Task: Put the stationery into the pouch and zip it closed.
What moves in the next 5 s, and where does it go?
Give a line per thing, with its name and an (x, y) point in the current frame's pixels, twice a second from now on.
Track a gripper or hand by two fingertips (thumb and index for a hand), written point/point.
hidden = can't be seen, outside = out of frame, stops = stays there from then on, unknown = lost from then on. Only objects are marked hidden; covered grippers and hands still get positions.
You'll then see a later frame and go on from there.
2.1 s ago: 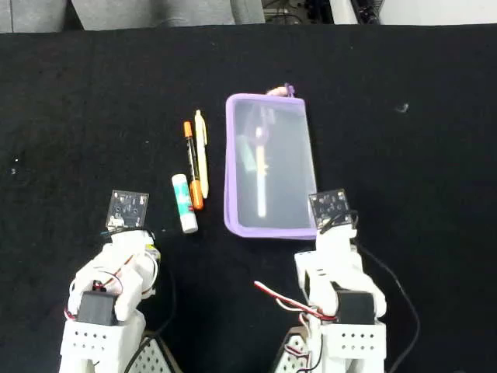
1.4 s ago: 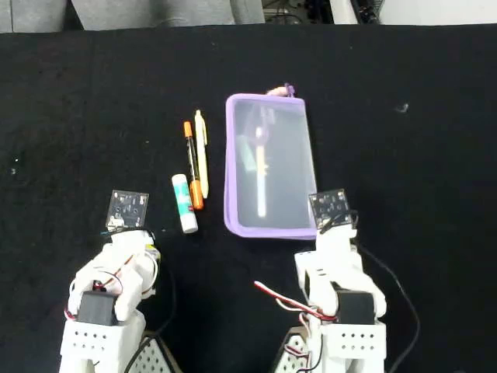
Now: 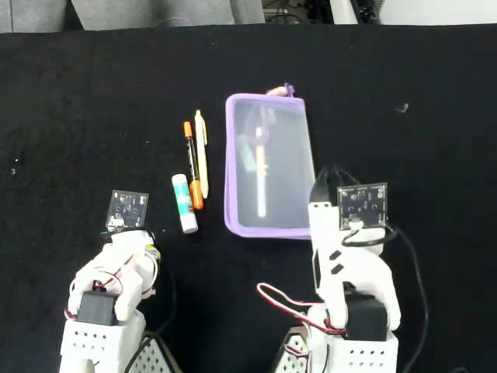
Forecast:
purple mesh zipper pouch: (270, 166) (270, 166) (270, 166) (270, 166) (277, 170) (286, 154) (294, 123) (349, 27) (340, 107) stops
right gripper: (325, 166)/(334, 165) (322, 116)/(332, 115) (309, 84)/(325, 84) (293, 86)/(312, 85) (285, 96)/(297, 94) (297, 70)/(303, 69) (315, 27)/(321, 26) (381, 0)/(387, 0) (382, 23)/(404, 27) (353, 85)/(373, 89) (311, 121)/(330, 118)
human hand: outside outside (290, 326)/(286, 371) (270, 328)/(261, 370) (279, 343)/(275, 371) outside outside outside outside outside outside

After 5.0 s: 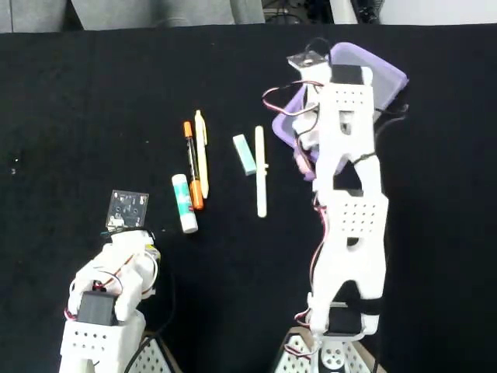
purple mesh zipper pouch: (340, 107) (340, 107) (339, 104) (333, 88) (337, 73) (413, 75) (466, 97) (475, 106) (438, 96) (401, 130) (371, 168)
left gripper: (140, 244)/(148, 246) (140, 244)/(148, 246) (140, 244)/(148, 246) (140, 244)/(148, 246) (140, 244)/(148, 246) (140, 244)/(148, 246) (140, 244)/(148, 246) (140, 244)/(148, 246) (138, 232)/(150, 234) (170, 188)/(187, 192) (215, 151)/(237, 158)
right gripper: (311, 121)/(330, 118) (298, 135)/(317, 131) (301, 119)/(308, 118) (295, 62)/(302, 61) (313, 32)/(319, 31) (466, 47)/(467, 51) outside outside (468, 23)/(474, 26) (455, 23)/(462, 24) (430, 28)/(437, 29)

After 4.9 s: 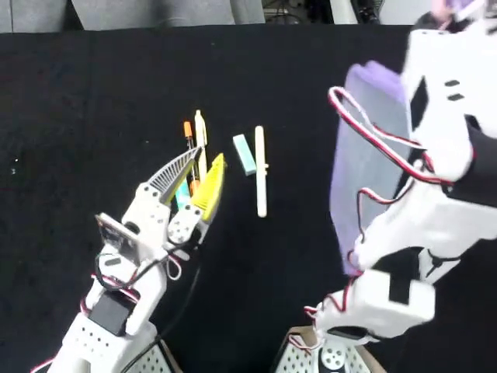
purple mesh zipper pouch: (374, 167) (358, 171) (361, 172) (372, 175) hidden hidden hidden (342, 176) (354, 183) (365, 188) (381, 197)
left gripper: (202, 147)/(223, 153) (268, 165)/(292, 179) (321, 176)/(344, 193) (327, 177)/(346, 194) (331, 174)/(347, 191) (322, 164)/(339, 181) (292, 141)/(307, 156) (184, 125)/(201, 129) (136, 139)/(153, 139) (160, 150)/(177, 153) (227, 171)/(244, 180)
right gripper: (443, 22)/(450, 23) (382, 55)/(389, 56) (363, 67)/(370, 68) (349, 74)/(356, 74) (330, 78)/(337, 78) (309, 75)/(316, 74) (314, 72)/(321, 71) (278, 101)/(285, 99) (258, 154)/(265, 151) (267, 174)/(274, 171) (297, 185)/(304, 182)

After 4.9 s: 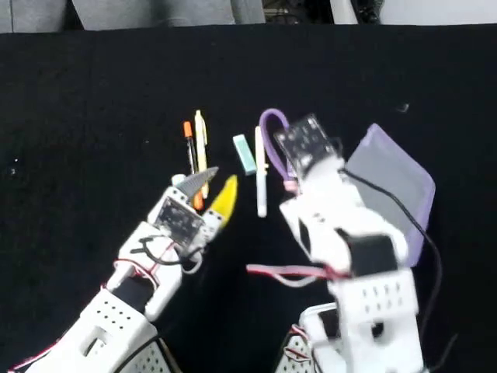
purple mesh zipper pouch: (379, 196) (387, 200) (416, 196) (429, 187) (425, 186) (425, 186) (425, 186) (410, 180) (354, 165) (310, 160) (303, 161)
left gripper: (218, 167)/(236, 175) (262, 187)/(277, 198) (282, 188)/(297, 200) (269, 179)/(284, 190) (258, 173)/(273, 182) (258, 173)/(273, 182) (258, 173)/(273, 182) (257, 172)/(272, 181) (247, 164)/(262, 173) (231, 150)/(246, 157) (206, 137)/(222, 142)
right gripper: (294, 186)/(301, 183) (307, 184)/(314, 181) (357, 194)/(364, 193) (382, 209)/(391, 210) (375, 216)/(392, 218) (432, 208)/(447, 215) (476, 209)/(486, 219) (469, 203)/(477, 213) (401, 169)/(415, 175) (361, 154)/(376, 158) (369, 143)/(385, 146)

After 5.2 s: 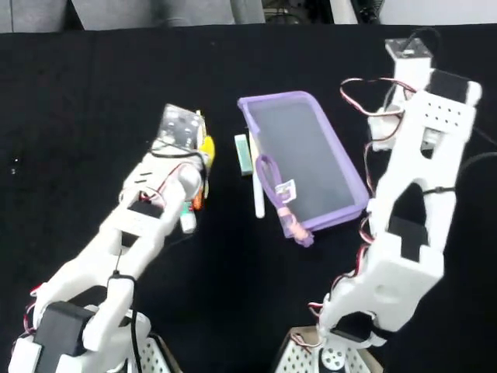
purple mesh zipper pouch: (303, 161) (303, 161) (303, 161) (303, 161) (303, 161) (303, 154) (304, 145) (304, 131) (306, 129) stops
left gripper: (193, 132)/(209, 136) (187, 131)/(203, 134) (180, 130)/(196, 132) (166, 119)/(183, 121) (166, 118)/(183, 121) (165, 118)/(182, 120) (165, 118)/(182, 120) (198, 131)/(218, 138) (233, 148)/(259, 164) (244, 155)/(272, 172) (255, 161)/(285, 180)
right gripper: (378, 136)/(394, 139) (351, 157)/(367, 157) (324, 178)/(340, 176) (294, 213)/(311, 207) (289, 216)/(304, 209) (287, 200)/(299, 196) (287, 181)/(294, 178) (288, 140)/(295, 138) (294, 135)/(301, 134) (296, 133)/(303, 131) (298, 130)/(305, 129)

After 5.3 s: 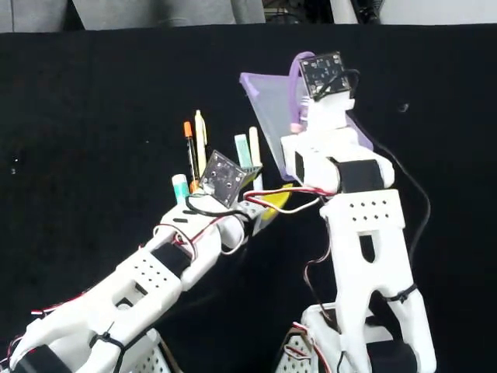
purple mesh zipper pouch: (308, 127) (306, 127) (305, 127) (303, 124) (300, 115) (298, 111) (298, 107) (297, 105) (301, 107) (310, 110) (313, 109)
left gripper: (262, 166)/(294, 184) (261, 160)/(291, 179) (261, 155)/(289, 174) (255, 150)/(283, 166) (255, 147)/(275, 157) (253, 131)/(262, 136) (247, 119)/(252, 123) (243, 117)/(248, 122) (246, 119)/(256, 126) (256, 124)/(273, 134) (262, 126)/(279, 138)
right gripper: (299, 129)/(306, 127) (295, 133)/(302, 132) (291, 137)/(298, 136) (290, 140)/(297, 139) (291, 143)/(298, 142) (298, 147)/(305, 145) (333, 148)/(340, 148) (370, 149)/(377, 150) (388, 150)/(395, 151) stops

